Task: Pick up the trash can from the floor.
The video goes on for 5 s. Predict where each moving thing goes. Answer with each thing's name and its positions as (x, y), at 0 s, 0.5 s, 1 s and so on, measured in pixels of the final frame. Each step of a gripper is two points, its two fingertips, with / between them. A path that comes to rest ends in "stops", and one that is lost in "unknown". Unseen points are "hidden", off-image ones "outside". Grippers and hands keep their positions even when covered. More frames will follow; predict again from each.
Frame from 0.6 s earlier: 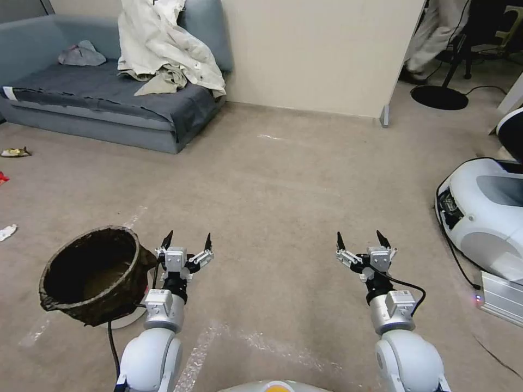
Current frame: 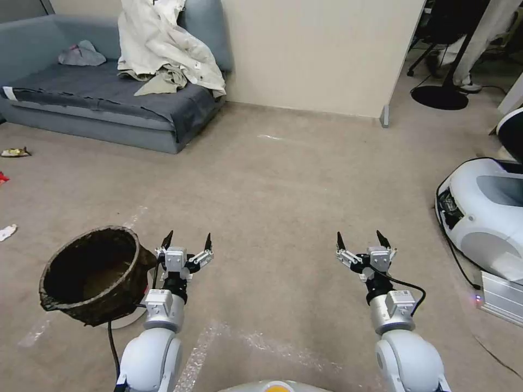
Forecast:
trash can with black liner: (99, 277) (99, 277) (99, 277) (106, 269) (147, 250) (206, 233) (229, 228) (234, 227) (232, 235) (232, 243) (232, 244)
robot's left gripper: (174, 230)/(211, 232) (181, 204)/(220, 202) (168, 209)/(209, 207) (167, 211)/(207, 208) (164, 214)/(204, 210) (160, 216)/(201, 211) (158, 217)/(199, 212) (156, 217)/(197, 212) (151, 217)/(193, 211) (150, 219)/(189, 210) (177, 235)/(206, 222)
robot's right gripper: (378, 231)/(339, 232) (415, 205)/(370, 205) (420, 202)/(375, 201) (418, 202)/(373, 202) (413, 201)/(369, 202) (410, 201)/(367, 202) (408, 200)/(365, 202) (402, 201)/(361, 204) stops

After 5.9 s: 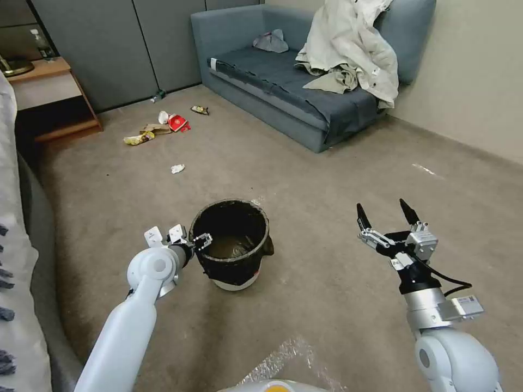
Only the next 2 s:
robot's left gripper: (195, 245)/(212, 235) (202, 244)/(205, 242) (201, 233)/(201, 233) (194, 237)/(194, 237) (195, 245)/(196, 245)

